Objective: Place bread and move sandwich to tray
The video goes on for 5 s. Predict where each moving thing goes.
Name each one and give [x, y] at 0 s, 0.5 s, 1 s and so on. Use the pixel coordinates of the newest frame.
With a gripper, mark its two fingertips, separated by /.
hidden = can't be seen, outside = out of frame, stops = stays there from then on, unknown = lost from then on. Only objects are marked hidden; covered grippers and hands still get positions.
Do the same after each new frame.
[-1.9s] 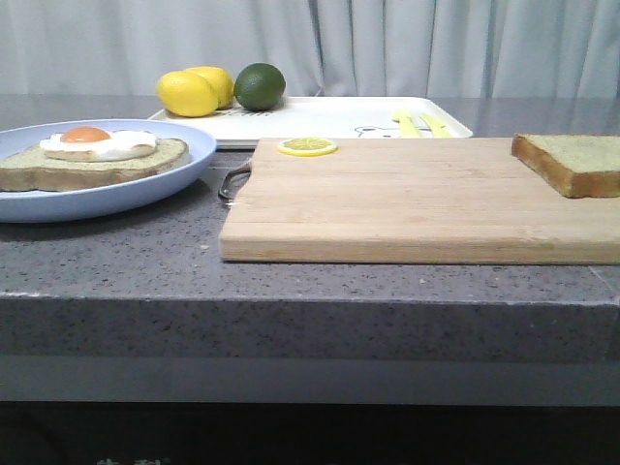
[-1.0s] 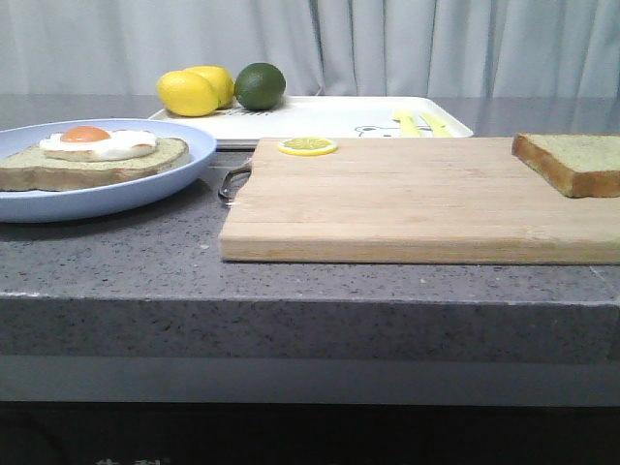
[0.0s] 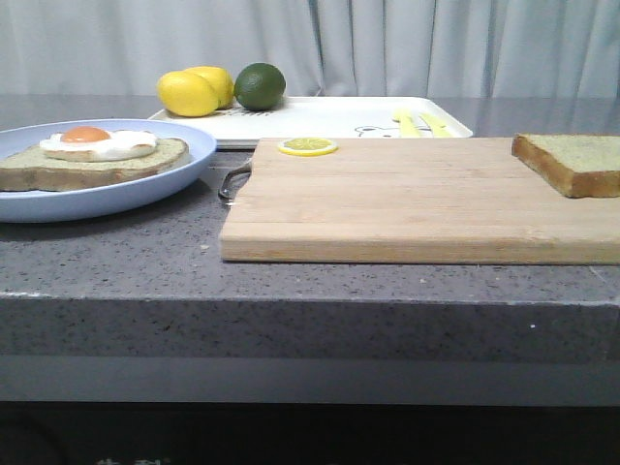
plain bread slice: [588, 163] [588, 163] [588, 163] [588, 163] [588, 163] [588, 163] [588, 163] [584, 151] [583, 109] [438, 8] hidden

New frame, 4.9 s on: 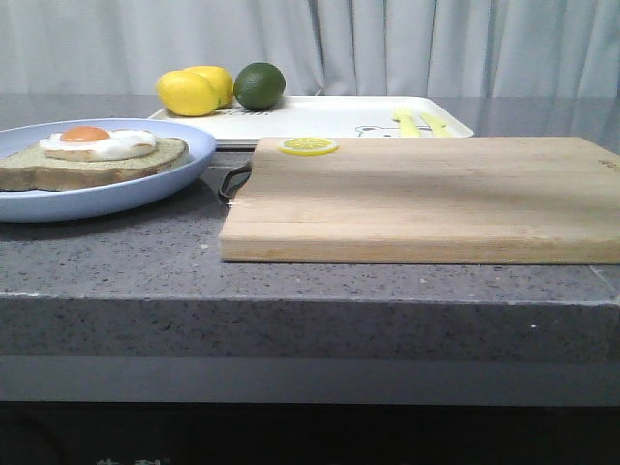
plain bread slice: hidden [89, 64] [82, 84] [76, 103] [86, 124] stops
right gripper: outside [141, 15]/[161, 34] [119, 32]/[141, 60] [97, 48]/[122, 85] [141, 48]/[179, 93] outside outside outside outside outside outside

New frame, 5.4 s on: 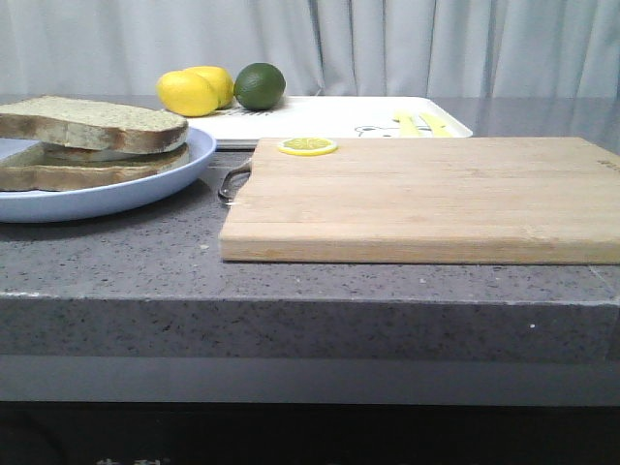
plain bread slice: [88, 124] [88, 124] [88, 124] [88, 124] [88, 124] [88, 124] [95, 96] [112, 22] [192, 7] [241, 37] [247, 76]
light blue plate: [81, 171] [81, 171] [81, 171] [81, 171] [81, 171] [81, 171] [88, 142] [105, 65] [186, 45] [235, 72] [237, 111]
bread slice with egg: [90, 167] [90, 167] [90, 167] [90, 167] [90, 167] [90, 167] [96, 138] [111, 61] [193, 41] [243, 68] [244, 105]
fried egg: [98, 144] [98, 144] [98, 144] [98, 144] [98, 144] [98, 144] [104, 116] [119, 41] [197, 24] [245, 55] [248, 94]
left gripper: outside outside outside outside outside outside outside [2, 48]/[0, 66] [92, 48]/[85, 61] [153, 75]/[142, 85] [158, 94]/[143, 107]

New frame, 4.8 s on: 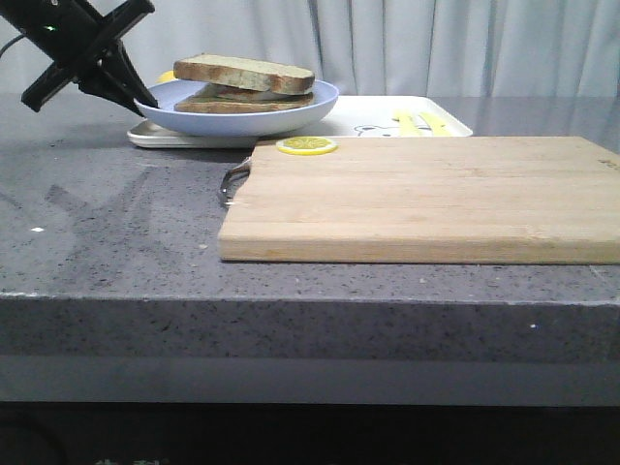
plain bread slice: [244, 74] [251, 81] stops
left gripper: [157, 107]/[147, 117] [160, 73]/[137, 89] outside outside outside outside outside outside outside outside outside

